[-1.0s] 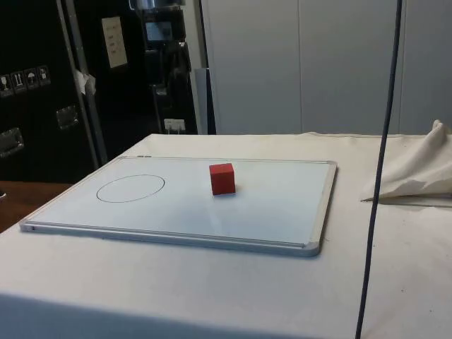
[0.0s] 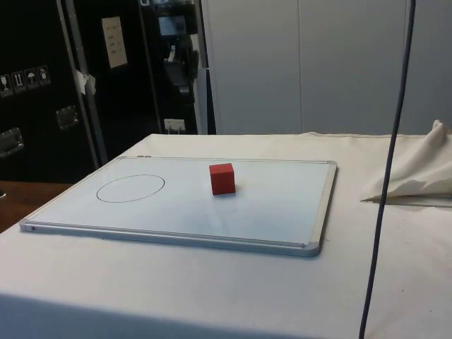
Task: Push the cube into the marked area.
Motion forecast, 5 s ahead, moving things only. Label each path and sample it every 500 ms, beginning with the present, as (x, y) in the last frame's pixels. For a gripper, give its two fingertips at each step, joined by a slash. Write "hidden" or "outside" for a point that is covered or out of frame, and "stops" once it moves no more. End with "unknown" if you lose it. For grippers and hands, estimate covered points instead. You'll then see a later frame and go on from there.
red cube: (222, 179) (222, 179) (222, 179) (222, 179) (222, 179) (222, 179) (222, 179) (222, 179) (222, 179) (218, 179) (210, 180)
robot gripper: (186, 103)/(189, 102) (198, 101)/(200, 100) (212, 106)/(214, 105) (231, 119)/(231, 117) (245, 140)/(245, 137) (249, 159)/(250, 157) (249, 178)/(249, 175) (249, 185)/(249, 183) (243, 175)/(244, 173) (234, 174)/(236, 172) (226, 179)/(227, 176)

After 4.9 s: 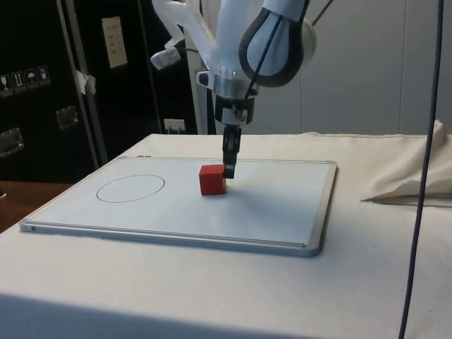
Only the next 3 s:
red cube: (213, 179) (201, 180) (185, 179) (171, 180) (156, 180) (143, 180) (129, 180)
robot gripper: (228, 177)/(230, 175) (217, 184)/(218, 182) (201, 184)/(202, 181) (185, 184)/(187, 181) (170, 184)/(172, 181) (158, 191)/(161, 188) (145, 191)/(148, 188)

